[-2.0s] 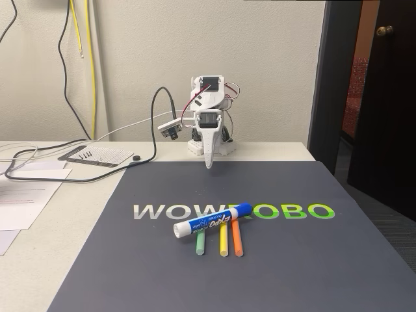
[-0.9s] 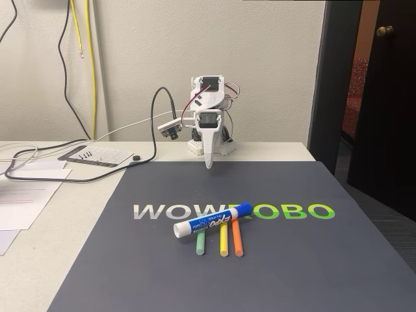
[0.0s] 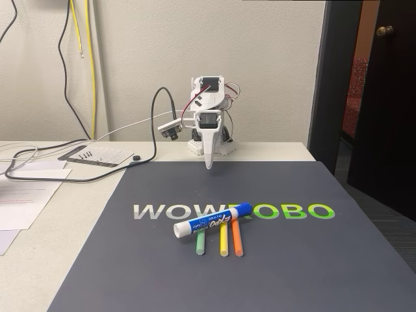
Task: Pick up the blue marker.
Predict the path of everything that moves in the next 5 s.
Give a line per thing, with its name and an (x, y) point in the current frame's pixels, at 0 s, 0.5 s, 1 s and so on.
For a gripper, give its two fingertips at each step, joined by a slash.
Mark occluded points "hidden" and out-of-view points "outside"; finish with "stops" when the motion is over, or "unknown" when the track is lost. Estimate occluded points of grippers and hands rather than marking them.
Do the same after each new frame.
gripper: (209, 168)/(209, 168) (208, 167)/(208, 167) (207, 143)/(207, 143) (206, 121)/(206, 121) (203, 115)/(203, 115) (205, 144)/(205, 144) (213, 177)/(213, 177) (212, 201)/(215, 201) (200, 216)/(214, 222) (193, 221)/(212, 230) (197, 220)/(207, 225)

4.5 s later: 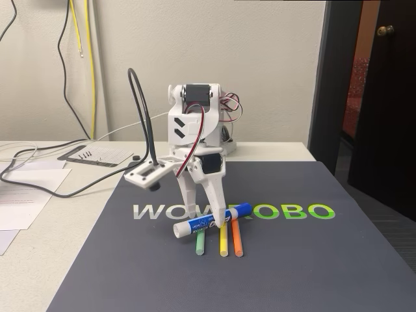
blue marker: (213, 220) (210, 218) (208, 216) (211, 211) (217, 154) (224, 87) (221, 54) (217, 36) (218, 81) (218, 110) (218, 135)
gripper: (193, 221)/(212, 230) (197, 220)/(207, 225) (201, 222)/(205, 224) (204, 222)/(208, 224) (214, 173)/(216, 173) (216, 102)/(215, 98) (213, 72)/(212, 67) (209, 50)/(208, 45) (212, 89)/(210, 85) (212, 122)/(211, 118) (212, 143)/(211, 139)

